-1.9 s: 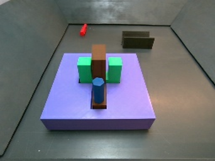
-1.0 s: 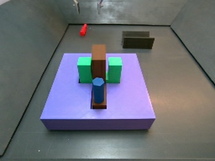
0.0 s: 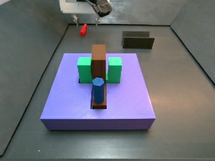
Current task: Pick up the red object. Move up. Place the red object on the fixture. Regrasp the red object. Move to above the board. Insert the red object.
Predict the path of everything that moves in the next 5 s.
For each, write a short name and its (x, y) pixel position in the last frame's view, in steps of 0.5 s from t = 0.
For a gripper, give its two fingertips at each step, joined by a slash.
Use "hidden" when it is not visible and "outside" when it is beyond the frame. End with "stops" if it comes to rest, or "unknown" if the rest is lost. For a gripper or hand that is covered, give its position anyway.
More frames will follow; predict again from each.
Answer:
gripper: (96, 27)/(79, 27) (94, 30)/(77, 30) (92, 30)/(75, 29) (92, 31)/(75, 30) (93, 31)/(76, 30) (97, 33)/(80, 32) (95, 34)/(79, 33) (95, 34)/(78, 33) (92, 34)/(81, 34) (89, 34)/(82, 34) (90, 33)/(82, 33)

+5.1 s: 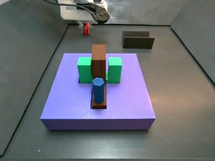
red peg: (87, 29) (85, 25) (86, 21) (91, 21) (99, 19) (108, 14) (116, 13) (124, 15) (131, 17) (137, 24) (139, 35)
gripper: (90, 33)/(82, 33) (88, 33)/(81, 32) (88, 23)/(80, 22) (95, 25)/(87, 25) (103, 22)/(95, 21) (112, 14)/(103, 13) (120, 13)/(111, 13) (128, 12)/(118, 12) (137, 15)/(126, 15) (143, 23)/(132, 23) (147, 33)/(137, 33)

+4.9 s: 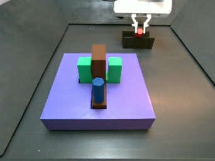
gripper: (145, 33)/(135, 33) (150, 32)/(140, 32) (150, 33)/(140, 32) (157, 31)/(135, 31) (163, 20)/(141, 20) (167, 18)/(145, 18) (168, 16)/(146, 17) (165, 14)/(143, 17) (163, 14)/(140, 18) (161, 20)/(138, 23) (158, 29)/(137, 30)

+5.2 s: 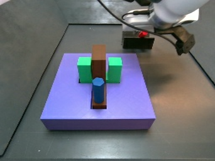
red peg: (142, 35) (142, 35) (143, 35) (143, 35) (143, 32) (149, 15) hidden hidden hidden hidden (113, 0)
gripper: (156, 31)/(135, 32) (152, 34)/(132, 35) (147, 34)/(138, 34) (148, 33)/(139, 34) (148, 33)/(139, 34) (153, 18)/(143, 18) outside outside outside outside outside

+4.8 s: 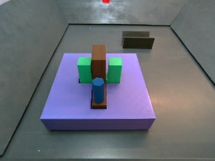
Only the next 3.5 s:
red peg: (106, 0) (123, 1) (109, 18) (103, 28) (99, 36) (97, 41) (98, 47) (99, 53)
gripper: outside outside (118, 6)/(102, 6) (107, 22)/(93, 22) (105, 35)/(92, 33) (104, 39)/(91, 37) (105, 48)/(93, 45) (107, 53)/(95, 50)

